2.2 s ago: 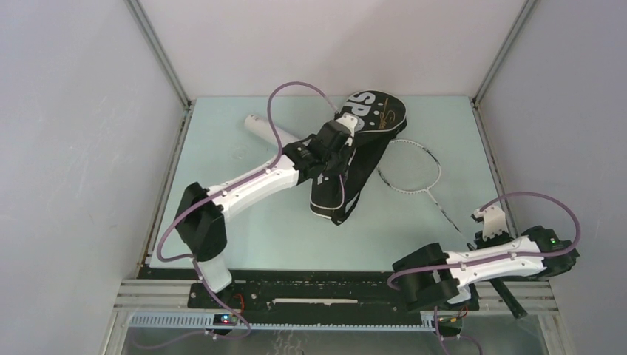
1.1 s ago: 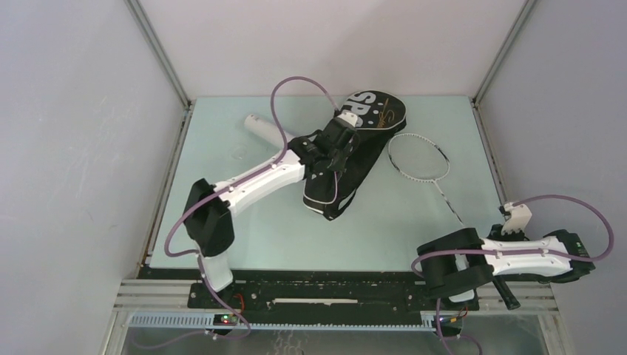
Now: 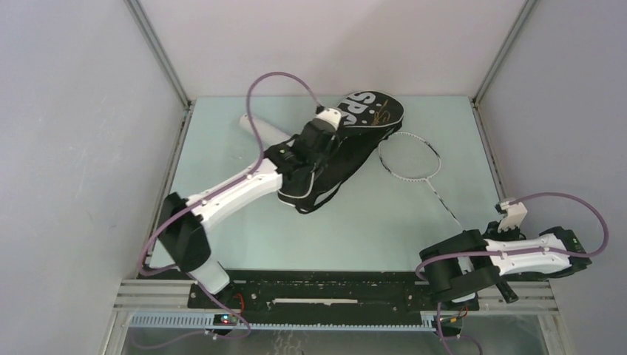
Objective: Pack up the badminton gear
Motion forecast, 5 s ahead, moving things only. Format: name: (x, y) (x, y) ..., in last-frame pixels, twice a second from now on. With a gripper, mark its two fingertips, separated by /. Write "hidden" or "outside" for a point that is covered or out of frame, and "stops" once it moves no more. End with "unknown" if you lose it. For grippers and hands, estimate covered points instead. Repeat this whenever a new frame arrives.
black racket bag: (342, 147) (327, 142) (321, 142) (322, 143) (322, 143) (325, 144) (337, 145) (343, 148) (346, 150) stops
white badminton racket: (442, 204) (424, 203) (422, 204) (421, 204) (419, 206) (444, 201) (425, 217) (420, 220) (418, 222) (414, 223) (411, 221)
robot's left gripper: (320, 149)/(320, 149) (295, 133)/(295, 133) (287, 134)/(287, 134) (290, 139)/(290, 139) (291, 138)/(291, 138) (299, 145)/(299, 145) (320, 143)/(320, 143) (329, 156)/(329, 156) (330, 157)/(330, 157) (333, 159)/(333, 159) (341, 165)/(341, 165)
robot's right gripper: (473, 239)/(473, 239) (454, 224)/(454, 224) (429, 216)/(440, 209) (404, 193)/(414, 187) (408, 193)/(408, 193) (441, 180)/(441, 180) (417, 208)/(417, 208) (404, 211)/(404, 211) (414, 210)/(414, 210) (409, 212)/(409, 212) (400, 212)/(400, 212)

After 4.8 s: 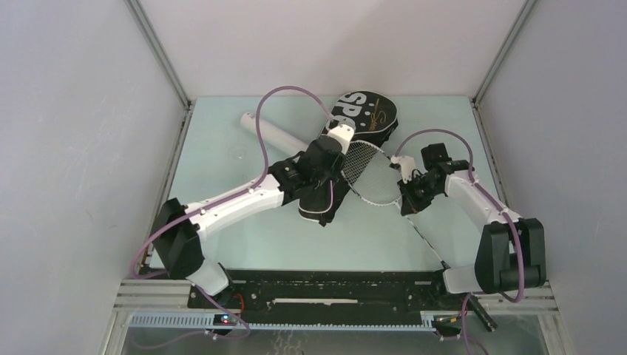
white badminton racket: (412, 224) (409, 219) (408, 203) (391, 190) (378, 175) (368, 170) (361, 170) (355, 170) hidden hidden hidden
robot's left gripper: (336, 161)/(336, 161) (350, 174)/(350, 174) (353, 180)/(353, 180) (360, 179)/(360, 179) (364, 184)/(364, 184) (363, 186)/(363, 186) (358, 186)/(358, 186) (351, 189)/(363, 199) (333, 193)/(348, 217) (335, 210)/(346, 234) (325, 199)/(335, 223)
robot's right gripper: (403, 213)/(403, 213) (397, 207)/(397, 207) (397, 187)/(397, 187) (380, 167)/(380, 167) (377, 149)/(377, 149) (371, 141)/(371, 141) (364, 141)/(364, 141) (361, 144)/(361, 144) stops

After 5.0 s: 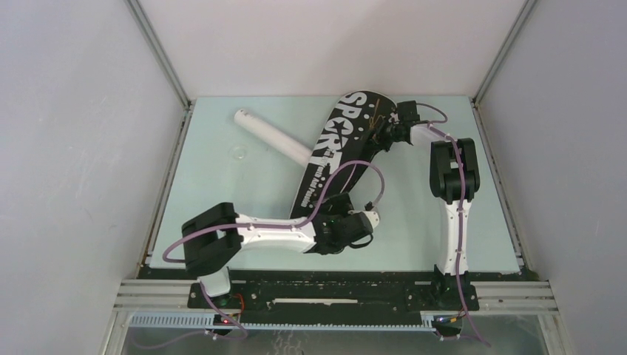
robot's left gripper: (323, 198)/(333, 221) (310, 191)/(317, 202) (315, 200)/(315, 200) (333, 186)/(333, 186) (342, 180)/(342, 180) (343, 184)/(343, 184) (345, 185)/(345, 185) (347, 183)/(347, 183) (345, 189)/(345, 189) (345, 191)/(345, 191) (345, 195)/(346, 196)
robot's right gripper: (360, 145)/(360, 145) (359, 140)/(360, 141) (357, 142)/(358, 143) (359, 133)/(367, 140) (368, 150)/(376, 157) (349, 189)/(355, 195) (340, 194)/(343, 198) (334, 185)/(336, 190) (337, 185)/(340, 189) (332, 184)/(334, 189) (333, 183)/(335, 188)

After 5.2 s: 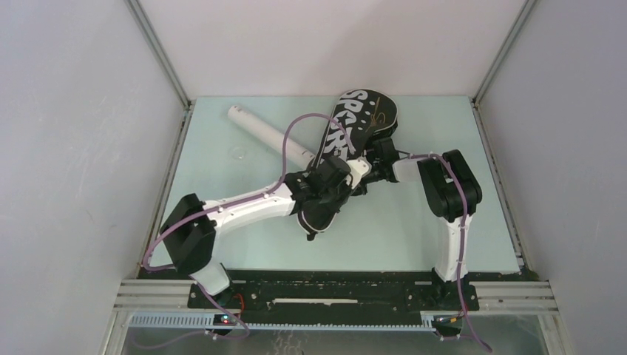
robot's left gripper: (344, 198)/(347, 201) (331, 191)/(340, 215) (296, 215)/(290, 243) (297, 222)/(292, 234) (301, 225)/(301, 227) (310, 222)/(309, 229) (314, 222)/(311, 234) (321, 223)/(318, 237) (324, 194)/(327, 219) (330, 197)/(332, 216) (328, 208)/(329, 213)
robot's right gripper: (333, 185)/(335, 190) (332, 185)/(335, 190) (341, 171)/(341, 171) (338, 171)/(338, 171) (334, 168)/(336, 171) (337, 163)/(337, 163) (337, 165)/(337, 166) (335, 160)/(337, 162) (336, 161)/(340, 165) (338, 163)/(341, 167) (339, 164)/(350, 174)

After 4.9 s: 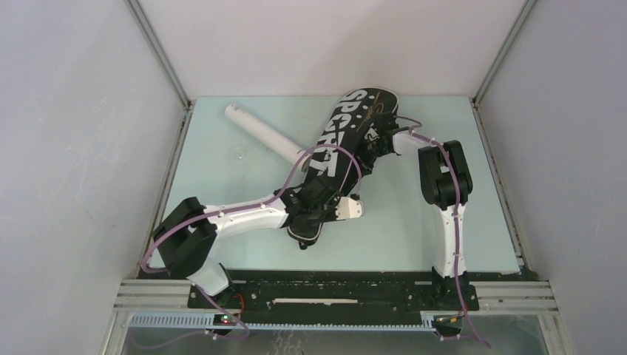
black racket bag: (345, 157) (356, 159) (356, 160) (357, 162) (357, 163) (357, 163) (357, 163) (357, 165) (340, 176) (324, 187) (319, 191)
robot's left gripper: (328, 207)/(328, 214) (332, 210)/(333, 213) (333, 211)/(334, 213) (329, 213)/(329, 217) (328, 200)/(331, 223) (343, 187)/(347, 210) (349, 181)/(354, 204) (341, 189)/(344, 209) (315, 201)/(315, 203) (310, 185)/(314, 206) (337, 183)/(339, 210)
robot's right gripper: (338, 164)/(349, 174) (352, 171)/(363, 180) (365, 184)/(373, 195) (391, 175)/(401, 182) (408, 152)/(418, 159) (405, 145)/(414, 151) (406, 141)/(413, 146) (408, 144)/(408, 144) (408, 178)/(408, 178) (388, 188)/(388, 188) (383, 190)/(383, 190)

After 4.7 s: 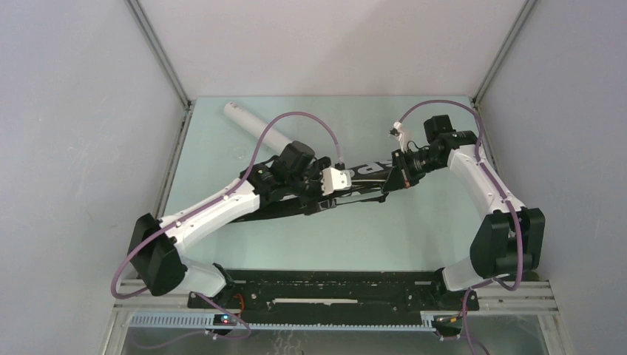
black racket bag: (319, 191) (319, 191) (322, 192) (325, 192) (325, 194) (320, 199) (315, 204) (312, 208) (311, 191) (310, 174) (311, 173)
robot's left gripper: (325, 182)/(329, 207) (340, 176)/(344, 203) (354, 177)/(358, 204) (354, 189)/(355, 194) (350, 194)/(350, 194) (347, 200)/(347, 200) (345, 205)/(345, 205) (348, 205)/(348, 205) (349, 185)/(350, 202) (358, 176)/(361, 188) (361, 191)/(364, 200)
robot's right gripper: (383, 190)/(383, 190) (383, 193)/(383, 193) (383, 193)/(383, 193) (386, 193)/(386, 193) (397, 198)/(400, 197) (400, 199)/(412, 186) (398, 206)/(407, 186) (395, 211)/(401, 192) (394, 203)/(394, 201) stops

